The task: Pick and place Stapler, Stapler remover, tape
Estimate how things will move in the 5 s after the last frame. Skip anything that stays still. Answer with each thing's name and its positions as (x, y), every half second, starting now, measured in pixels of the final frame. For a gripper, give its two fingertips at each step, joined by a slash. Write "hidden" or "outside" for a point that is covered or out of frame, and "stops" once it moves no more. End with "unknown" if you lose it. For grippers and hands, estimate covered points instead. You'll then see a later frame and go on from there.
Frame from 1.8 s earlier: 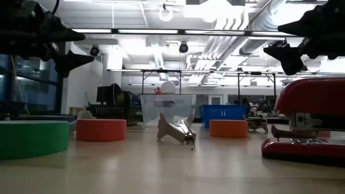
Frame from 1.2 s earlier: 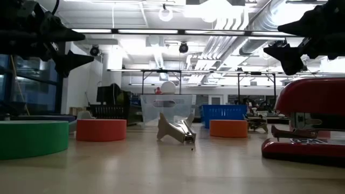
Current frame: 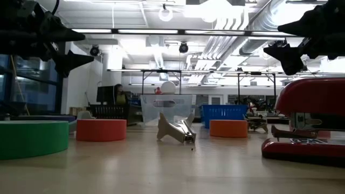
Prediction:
robot's right gripper: (277, 31)/(264, 50) (277, 31)/(264, 50) (277, 31)/(264, 50) (277, 31)/(264, 50) (277, 31)/(264, 50) (277, 28)/(265, 51) (271, 38)/(265, 62) (266, 62)/(274, 84) (277, 79)/(298, 96) (292, 95)/(322, 102) (308, 115)/outside

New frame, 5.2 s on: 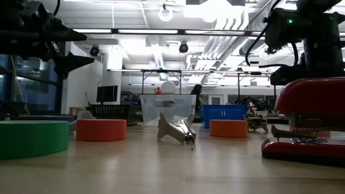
red tape roll: (310, 130) (310, 130) (310, 130) (312, 129) hidden hidden (226, 44) (197, 7) (188, 1) hidden hidden
robot's left gripper: (93, 63)/(87, 42) (93, 63)/(87, 42) (93, 63)/(87, 42) (93, 63)/(87, 42) (93, 63)/(87, 42) (92, 59)/(85, 33) (95, 32)/(86, 3) (112, 11)/outside outside outside outside
robot's right gripper: (312, 120)/outside (315, 126)/outside (313, 136)/outside (323, 135)/(334, 135) (322, 132)/(326, 132) (279, 102)/(282, 103) (220, 43)/(222, 45) (197, 17)/(198, 19) (182, 0)/(183, 3) outside outside

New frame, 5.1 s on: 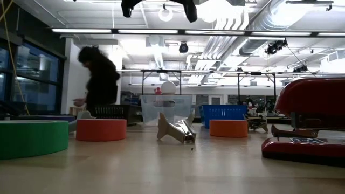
red tape roll: hidden (160, 1) (160, 0) (159, 0) (158, 0) (154, 5) (137, 30) (120, 68) (116, 100) (119, 104) (120, 105)
robot's left gripper: outside outside outside outside outside outside (142, 27)/(143, 25) (124, 66)/(125, 65) (122, 99)/(124, 98) (124, 102)/(126, 101) (123, 102)/(126, 101)
robot's right gripper: outside (157, 4)/(157, 6) (158, 5)/(158, 7) (157, 5)/(158, 7) (156, 0)/(157, 5) outside/(162, 3) (180, 5)/(183, 14) (181, 8)/(185, 16) stops

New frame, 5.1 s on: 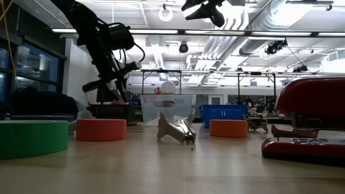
purple tape roll: (55, 122) (55, 122) (55, 122) (55, 122) (55, 122) (55, 122) (55, 122) (55, 122) (55, 122) (55, 122) (61, 114)
robot's left gripper: (123, 102)/(126, 101) (124, 102)/(127, 101) (122, 102)/(128, 100) (121, 102)/(130, 98) (104, 95)/(113, 90) (78, 91)/(85, 87) (61, 92)/(69, 90) (45, 105)/(55, 104) (41, 118)/(52, 118) (40, 126)/(49, 126) (45, 125)/(47, 125)

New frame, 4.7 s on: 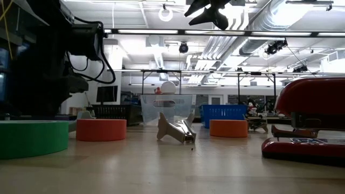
purple tape roll: (55, 122) (65, 108) (101, 70) (137, 32) (159, 9) hidden hidden hidden hidden hidden (161, 0)
robot's left gripper: (41, 126)/(45, 126) (62, 113)/(64, 113) (119, 63)/(121, 61) (152, 29)/(153, 28) (164, 4)/(165, 3) outside outside outside outside outside outside
robot's right gripper: (186, 17)/(189, 24) (186, 17)/(189, 24) (186, 17)/(189, 24) (182, 5)/(184, 14) outside outside outside outside outside outside outside

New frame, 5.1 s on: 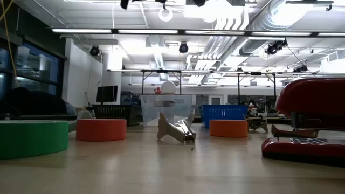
purple tape roll: (161, 0) (134, 41) (120, 79) (117, 98) (117, 101) (117, 101) (118, 102) (118, 106) (118, 108) hidden hidden
robot's left gripper: outside (128, 44)/(129, 43) (117, 84)/(119, 84) (111, 103)/(112, 103) (111, 105)/(112, 105) (110, 105)/(112, 105) (110, 105)/(112, 105) (108, 106)/(110, 106) (105, 110)/(110, 110) (105, 107)/(112, 106) (113, 88)/(120, 86)
robot's right gripper: outside outside/(191, 3) outside/(193, 6) outside/(194, 6) outside/(194, 7) outside/(194, 7) outside/(194, 7) outside/(194, 7) outside/(194, 8) stops

